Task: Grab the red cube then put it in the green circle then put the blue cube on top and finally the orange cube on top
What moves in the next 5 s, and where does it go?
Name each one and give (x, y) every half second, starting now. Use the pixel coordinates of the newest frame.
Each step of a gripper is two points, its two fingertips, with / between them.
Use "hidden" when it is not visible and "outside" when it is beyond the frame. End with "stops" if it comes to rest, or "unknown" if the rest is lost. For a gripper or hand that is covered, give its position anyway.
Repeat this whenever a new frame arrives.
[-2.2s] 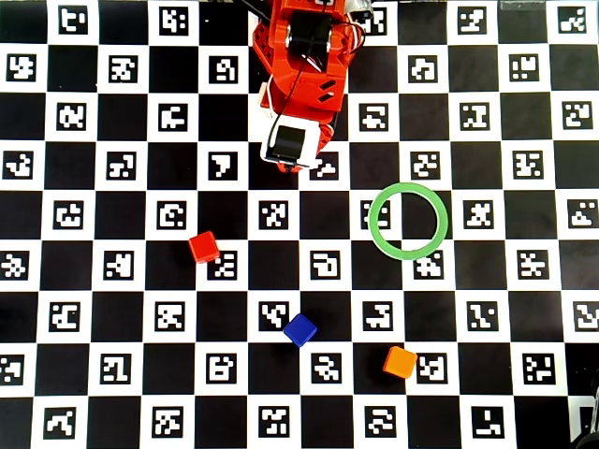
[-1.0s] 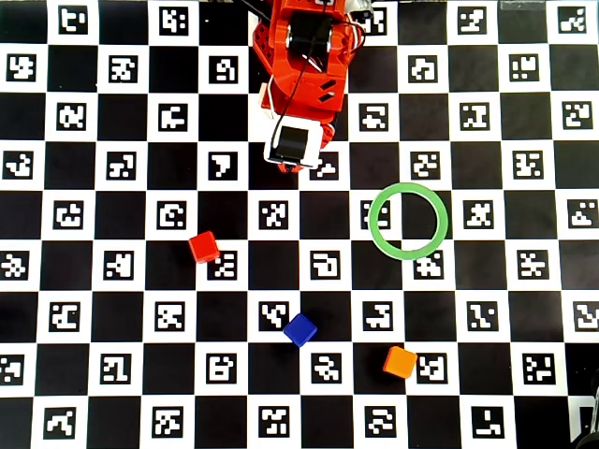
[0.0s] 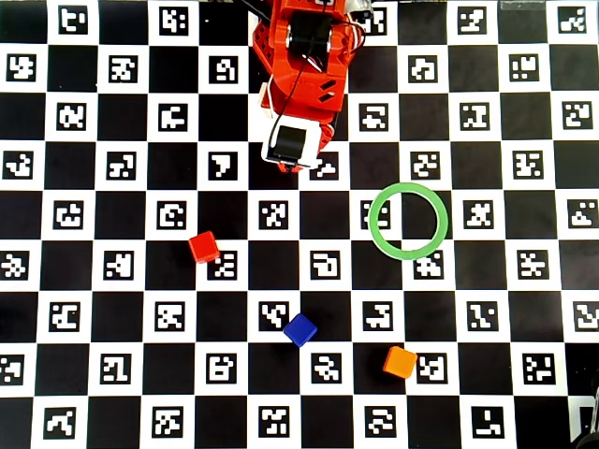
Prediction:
red robot gripper: (284, 171)/(295, 172) (284, 171)/(295, 172) (284, 171)/(295, 172) (285, 168)/(294, 171) (278, 169)/(286, 180) (241, 190)/(249, 227) (213, 213)/(221, 264) (203, 225)/(214, 276) (202, 230)/(213, 281) (201, 234)/(212, 285) (201, 235)/(209, 269)

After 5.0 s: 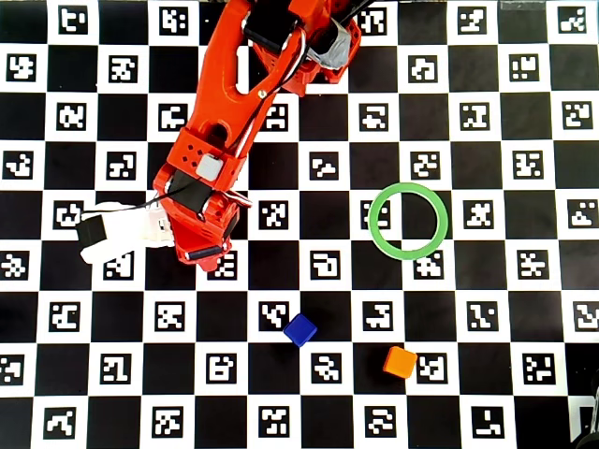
red robot gripper: (201, 235)/(209, 269) (224, 225)/(229, 256) (280, 214)/(282, 243) (365, 202)/(366, 232) (418, 208)/(417, 238) (422, 220)/(422, 251) (416, 213)/(416, 245) (412, 208)/(413, 239) (414, 207)/(415, 239) (413, 205)/(414, 239) (411, 203)/(411, 246)

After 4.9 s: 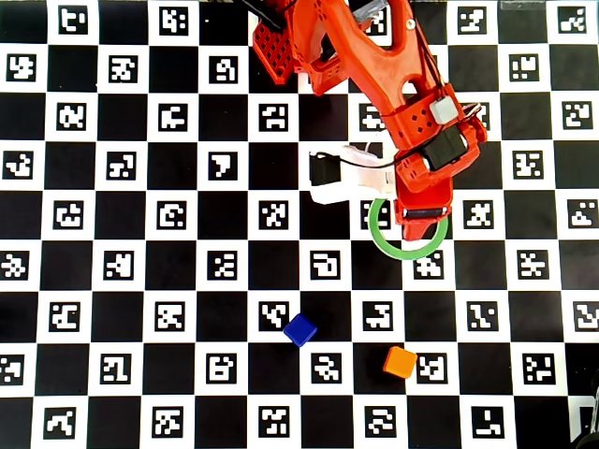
blue cube: (300, 329) (300, 329) hidden hidden hidden hidden hidden hidden hidden (300, 313) (359, 253)
red robot gripper: (412, 198)/(412, 239) (409, 219)/(406, 273) (376, 254)/(366, 307) (336, 293)/(317, 341) (312, 316)/(286, 362) (309, 316)/(283, 361) (307, 316)/(280, 360) (306, 316)/(282, 356) (305, 318)/(285, 353) (307, 300)/(289, 327) (362, 239)/(353, 269)

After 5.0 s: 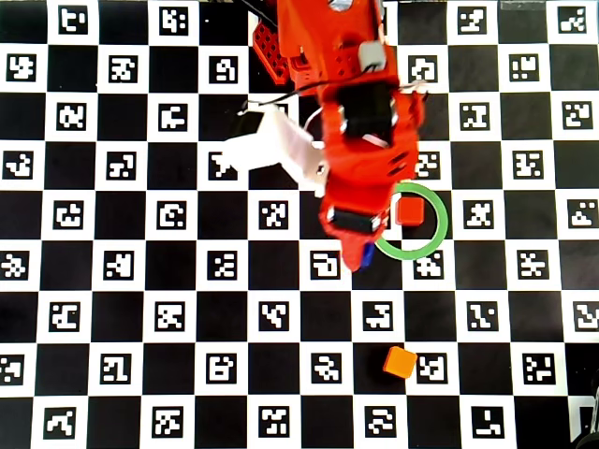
blue cube: (359, 253) (417, 211) (422, 214) (420, 213) (416, 211) (416, 208) stops
red robot gripper: (362, 239)/(353, 269) (418, 198)/(419, 232) (422, 201)/(426, 235) (421, 200)/(424, 233) (417, 198)/(419, 231) (417, 196)/(420, 229) (415, 195)/(418, 228) (418, 194)/(423, 231) (419, 193)/(423, 239) (421, 201)/(422, 247) (427, 243)/(424, 289)

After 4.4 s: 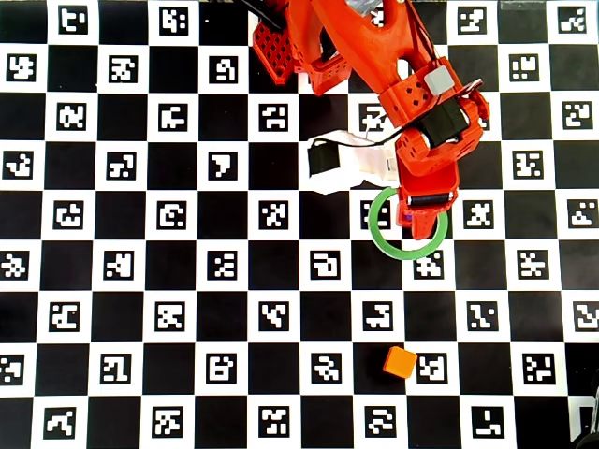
orange cube: (400, 362) (400, 362) (400, 362) (400, 362) hidden hidden hidden hidden hidden (397, 324) (421, 268)
red robot gripper: (419, 193)/(421, 239) (426, 235)/(424, 280) (432, 277)/(426, 322) (423, 327)/(413, 372) (406, 345)/(391, 393) (402, 348)/(385, 396) (402, 348)/(388, 387) (401, 337)/(388, 373) (400, 324)/(387, 358) (399, 311)/(387, 342) (420, 254)/(412, 288)

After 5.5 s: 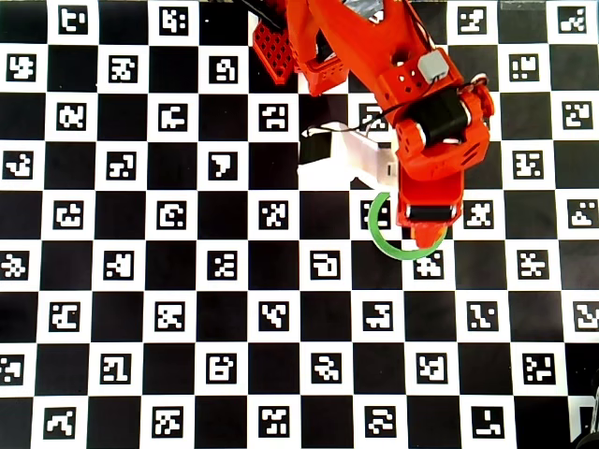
orange cube: (431, 229) (432, 210) hidden hidden hidden hidden hidden (425, 203) stops
red robot gripper: (427, 214)/(424, 247) (428, 196)/(429, 228) (425, 193)/(426, 224) (424, 192)/(425, 224) (424, 192)/(424, 223) (423, 191)/(423, 227) (423, 190)/(422, 233) (411, 190)/(410, 235) (353, 192)/(354, 221) (300, 195)/(305, 201) (277, 202)/(285, 203)

